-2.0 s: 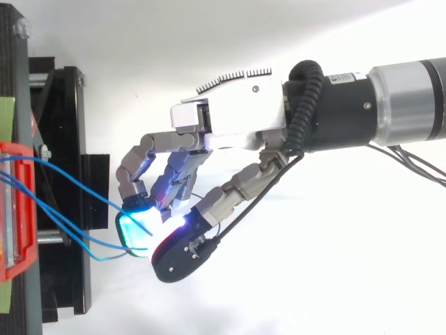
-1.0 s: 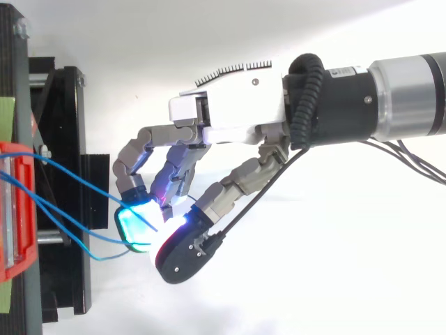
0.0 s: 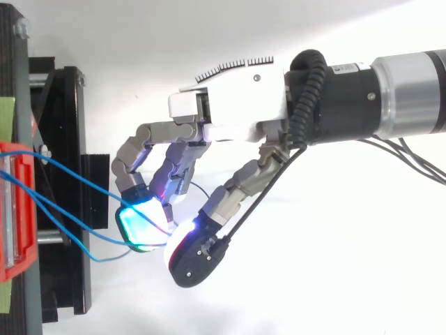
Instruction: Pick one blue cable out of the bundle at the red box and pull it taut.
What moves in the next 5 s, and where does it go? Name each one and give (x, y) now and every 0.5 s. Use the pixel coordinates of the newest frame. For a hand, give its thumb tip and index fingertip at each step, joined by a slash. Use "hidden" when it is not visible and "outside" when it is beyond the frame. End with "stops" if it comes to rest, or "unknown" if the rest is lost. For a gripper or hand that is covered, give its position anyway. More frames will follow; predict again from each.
blue cable: (95, 187) (93, 180) (95, 180) (95, 181) (95, 181) (92, 178) (88, 175) (88, 173) (92, 169) (98, 167) (105, 164)
blue cable: (86, 228) (85, 223) (86, 223) (84, 223) (79, 221) (79, 218) (79, 218) (80, 218) (82, 221) (86, 224) (89, 226)
five-fingered robot hand: (174, 275)/(146, 246) (162, 275)/(149, 246) (164, 273)/(151, 244) (168, 269)/(149, 241) (176, 264)/(151, 238) (162, 257)/(151, 238) (153, 248)/(149, 237) (155, 248)/(150, 236) (164, 245)/(159, 231) (187, 237)/(179, 225) (210, 229)/(200, 218)

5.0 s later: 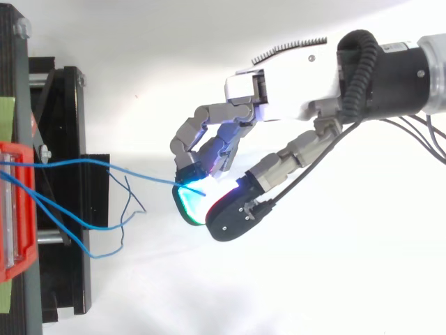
blue cable: (105, 164) (105, 153) (105, 143) (105, 136) stops
five-fingered robot hand: (210, 229)/(200, 218) (212, 220)/(200, 211) (214, 210)/(200, 203) (215, 204)/(200, 199) stops

